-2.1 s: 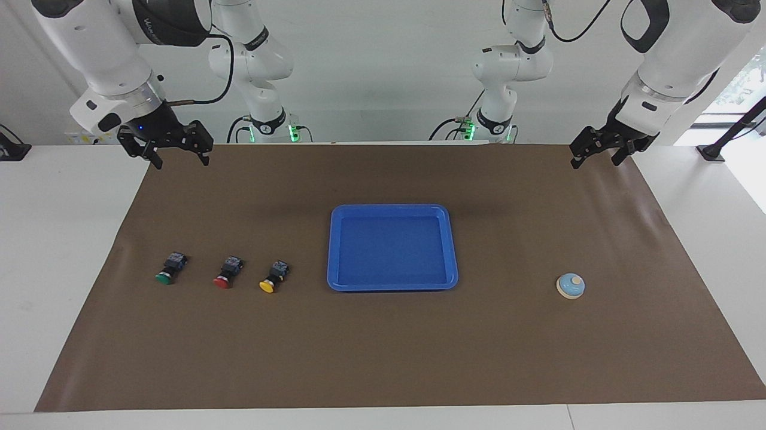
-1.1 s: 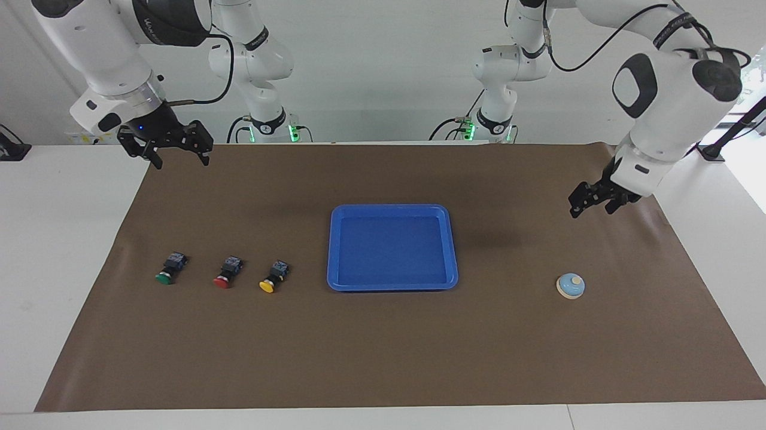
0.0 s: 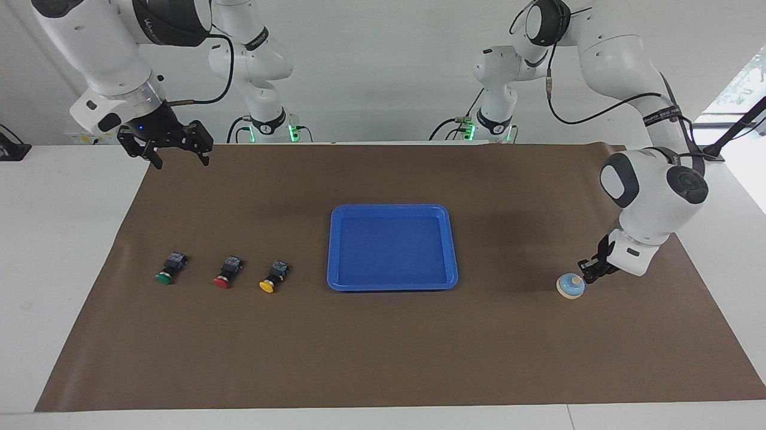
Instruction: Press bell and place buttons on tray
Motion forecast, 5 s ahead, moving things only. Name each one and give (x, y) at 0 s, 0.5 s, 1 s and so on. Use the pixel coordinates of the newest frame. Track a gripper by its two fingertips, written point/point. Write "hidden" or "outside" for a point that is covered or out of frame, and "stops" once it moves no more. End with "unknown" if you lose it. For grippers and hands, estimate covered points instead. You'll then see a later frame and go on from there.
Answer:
yellow push button: (274, 277) (274, 277) (274, 277) (274, 277) (274, 277) (274, 277) (274, 277) (274, 277) (274, 277) (286, 268) (336, 244)
robot's left gripper: (593, 279)/(593, 279) (583, 287)/(584, 287) (582, 287)/(583, 287) (611, 262)/(611, 262) (623, 187)/(633, 185) (598, 162)/(632, 156) (595, 164)/(630, 157) (593, 168)/(629, 163) (589, 165)/(626, 162) stops
robot's right gripper: (161, 165)/(205, 162) (161, 165)/(205, 162) (161, 165)/(205, 162) (161, 165)/(205, 162) (172, 165)/(216, 164) (229, 200)/(266, 204) (255, 245)/(287, 250) (258, 268)/(288, 275) (267, 274)/(287, 280) (275, 268)/(289, 271) (339, 238)/(354, 240)

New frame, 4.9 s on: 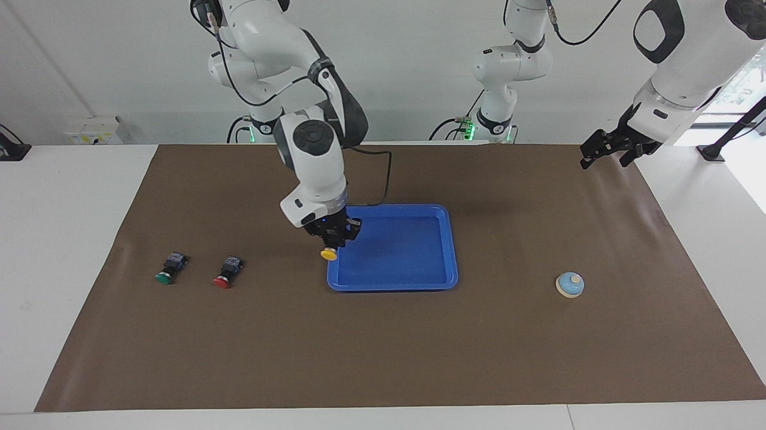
yellow push button: (332, 245) (357, 241) stops
red push button: (229, 272) (229, 272) (229, 272) (229, 272) (229, 272) (229, 272) (229, 272) (239, 268) (330, 241) (396, 238) (387, 248)
robot's right gripper: (329, 242)/(345, 244) (351, 240)/(365, 241) (343, 234)/(371, 239) (282, 235)/(314, 245) (207, 253)/(238, 264) (217, 265)/(246, 275) (229, 267)/(243, 272) (237, 260)/(251, 264) (323, 235)/(340, 236) (394, 231)/(408, 232) (383, 244)/(397, 246)

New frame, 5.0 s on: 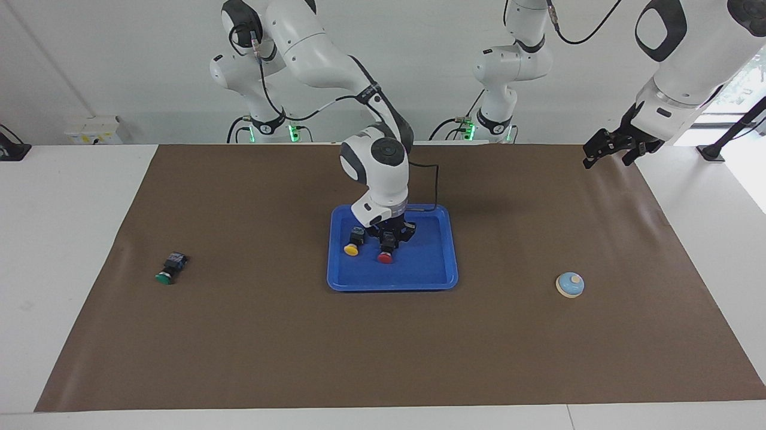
green push button: (171, 269) (171, 269) (171, 269) (171, 269) (171, 269) (171, 269) (175, 268) (184, 266) (274, 245) (372, 226) (416, 227)
robot's right gripper: (383, 244)/(397, 246) (377, 237)/(400, 241) (322, 231)/(355, 241) (207, 246)/(241, 255) (149, 254)/(182, 263) (156, 264)/(186, 272) (169, 266)/(186, 270) (176, 263)/(191, 265) (257, 243)/(272, 246) (374, 220)/(389, 222) (411, 223)/(425, 225)

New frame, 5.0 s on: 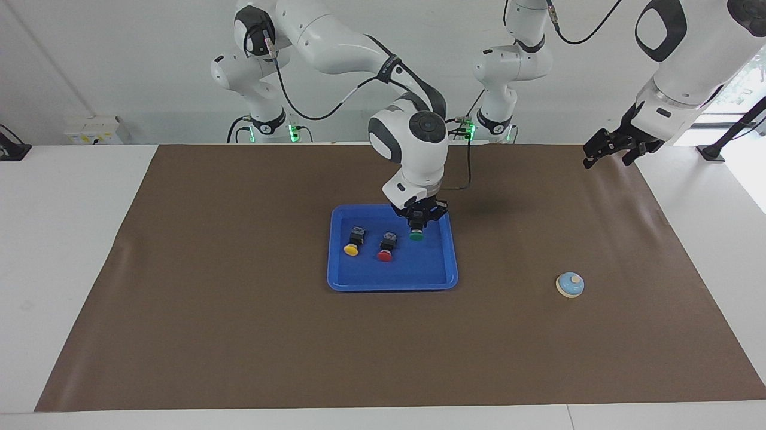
robot's left gripper: (591, 164)/(627, 160) (591, 164)/(627, 160) (591, 164)/(627, 160) (591, 164)/(627, 160) (599, 178)/(621, 176) (600, 244)/(600, 244) (592, 277)/(592, 277) (587, 280)/(587, 280) (583, 281)/(583, 281) (584, 281)/(585, 281) (612, 241)/(612, 241)
robot's right gripper: (410, 223)/(424, 225) (411, 234)/(425, 236) (413, 236)/(429, 238) (382, 229)/(415, 238) (268, 220)/(307, 226) (179, 190)/(223, 188) (160, 157)/(205, 158) stops

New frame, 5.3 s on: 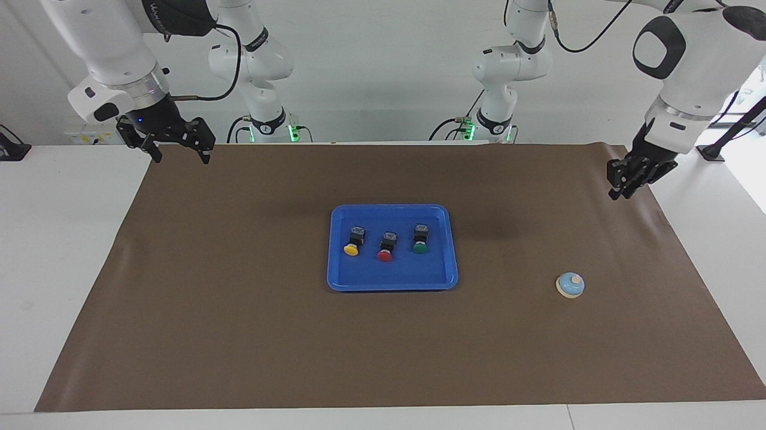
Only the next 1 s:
robot's left gripper: (617, 193)/(629, 191) (592, 172)/(630, 168) (581, 169)/(618, 166)

